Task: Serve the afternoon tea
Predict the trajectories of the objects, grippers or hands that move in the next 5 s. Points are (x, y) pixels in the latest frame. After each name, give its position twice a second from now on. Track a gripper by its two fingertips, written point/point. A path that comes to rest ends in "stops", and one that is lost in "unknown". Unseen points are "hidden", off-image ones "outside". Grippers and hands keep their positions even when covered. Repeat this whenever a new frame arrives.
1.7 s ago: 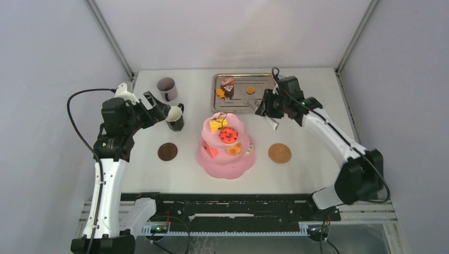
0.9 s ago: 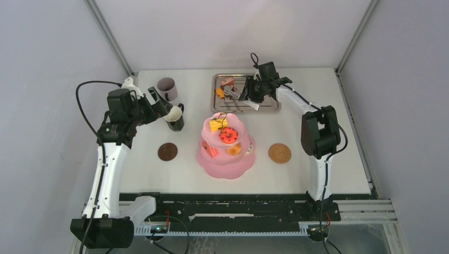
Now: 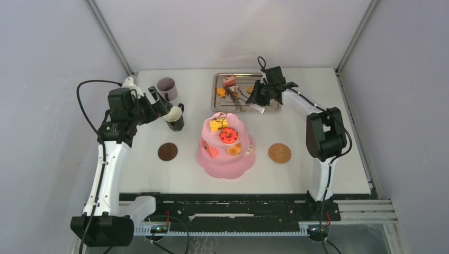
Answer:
metal tongs: (247, 101) (264, 111) (283, 126) (281, 162) (279, 171) (263, 182) (245, 178) (240, 175) (240, 176) (252, 180) (274, 171)
chocolate cake slice: (233, 92) (250, 96) (267, 102) (259, 138) (255, 150) (236, 167) (227, 166) hidden hidden hidden hidden
robot's right gripper: (248, 103)/(251, 103) (263, 108)/(266, 109) (282, 130)/(286, 131) (282, 166)/(285, 166) (279, 176)/(283, 177) (266, 187)/(270, 187) (242, 179)/(246, 179) (232, 174)/(235, 174) (230, 175)/(237, 175) (246, 182)/(250, 181) (272, 181)/(275, 181)

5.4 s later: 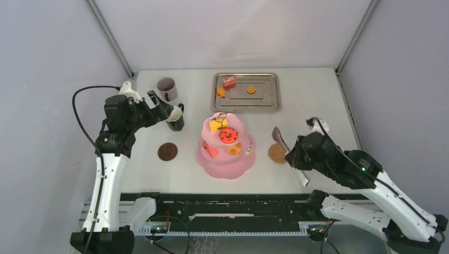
metal tongs: (290, 155) (269, 114) (250, 101) (240, 100) (231, 101) (234, 103) (237, 103) (234, 100) (235, 99) stops
orange fish-shaped pastry: (220, 92) (220, 92) (220, 92) (221, 92) (222, 91) (222, 90) (221, 88) (224, 88) stops
robot's left gripper: (155, 114)/(172, 107) (152, 114)/(170, 106) (151, 107)/(168, 98) (149, 101)/(167, 92) stops
robot's right gripper: (288, 157)/(291, 157) (264, 112)/(267, 112) (245, 102)/(250, 101) (238, 102)/(244, 100) (230, 101)/(237, 98) (235, 103)/(243, 100) (237, 105)/(244, 101) (233, 98)/(240, 95) (235, 97)/(243, 93) (239, 98)/(247, 94) (240, 104)/(247, 101)

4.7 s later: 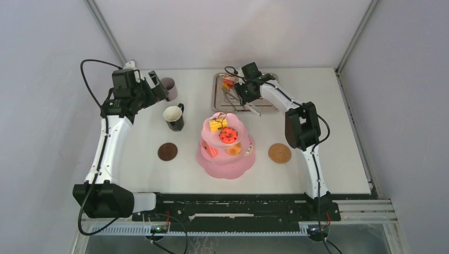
metal tongs: (240, 101) (236, 99) (235, 98) (242, 102) (254, 107) (267, 112) (274, 140) (272, 162) (267, 173) (258, 176) (254, 176)
orange fish-shaped pastry: (227, 86) (226, 86) (226, 85) (235, 91) (248, 95) (261, 98) (264, 124) (260, 146) (252, 159) (243, 164) (238, 166)
robot's left gripper: (149, 101)/(167, 92) (149, 101)/(167, 92) (149, 101)/(167, 92) (149, 101)/(167, 93) (152, 100)/(170, 92) (155, 104)/(173, 98) (154, 107)/(172, 101) stops
robot's right gripper: (242, 103)/(249, 100) (236, 101)/(244, 98) (237, 99)/(243, 97) (242, 103)/(247, 101) (251, 105)/(257, 104) (266, 114)/(272, 114) (273, 143)/(280, 142) (272, 166)/(279, 164) (267, 177)/(273, 174) (255, 180)/(261, 176) (250, 180)/(258, 176)

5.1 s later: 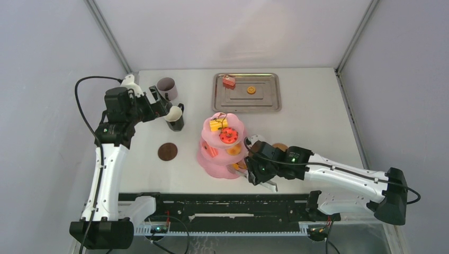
metal tongs: (254, 176) (262, 176) (278, 164) (306, 128) (315, 98) (314, 92) (308, 97) stops
robot's left gripper: (152, 109)/(171, 104) (153, 110)/(171, 104) (153, 110)/(172, 104) (166, 120)/(184, 116) (160, 128)/(179, 123) (160, 133)/(177, 126) (155, 115)/(174, 107) (151, 89)/(169, 83) (161, 96)/(174, 93) (167, 99)/(171, 99) (162, 101)/(164, 100)
robot's right gripper: (250, 180)/(258, 176) (258, 180)/(266, 176) (273, 173)/(276, 172) (308, 123)/(311, 125) (311, 98)/(314, 100) (306, 91)/(312, 94) (300, 75)/(316, 83) (283, 94)/(299, 101) (286, 99)/(302, 107) (288, 106)/(305, 114) (289, 108)/(305, 116)

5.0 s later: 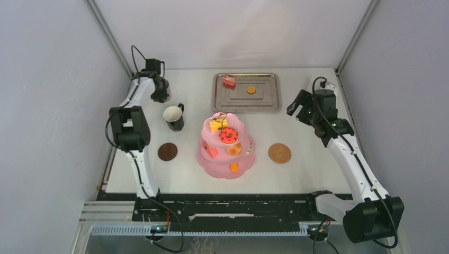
mauve mug: (161, 91) (148, 102) (158, 141) (162, 145) stops
robot's left gripper: (162, 101)/(164, 100) (149, 117)/(151, 116) (161, 154)/(163, 152) (165, 154)/(167, 153) (168, 157)/(170, 156) (160, 157)/(173, 151) (152, 117)/(170, 112) (172, 89)/(190, 92) (175, 101)/(190, 105) (179, 110)/(181, 110) (175, 102)/(177, 102)
robot's right gripper: (289, 108)/(305, 116) (288, 110)/(305, 117) (289, 112)/(306, 119) (291, 118)/(307, 125) stops

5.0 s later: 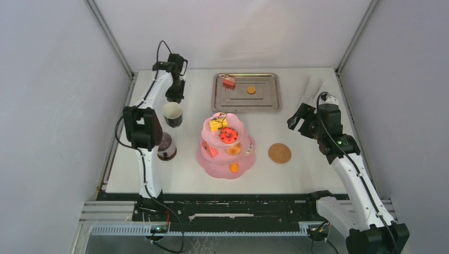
black mug with white interior: (173, 114) (173, 75) (213, 83) (247, 100) (258, 124) (263, 145) (268, 162) (267, 165) (271, 165) stops
robot's left gripper: (176, 104)/(178, 104) (170, 57)/(172, 56) (211, 56)/(213, 55) (253, 83)/(255, 83) (278, 113)/(279, 115) (279, 139)/(281, 140) (283, 154)/(284, 156) (279, 156)/(282, 159) (277, 152)/(288, 162) (274, 119)/(288, 130) (229, 88)/(247, 97)
robot's right gripper: (289, 121)/(305, 127) (288, 121)/(305, 127) (291, 122)/(308, 128) (306, 121)/(323, 131) (313, 126)/(329, 138) (335, 131)/(348, 148) (346, 135)/(356, 155) (346, 135)/(356, 155) (344, 134)/(356, 153) (317, 131)/(331, 149) (288, 138)/(301, 153)

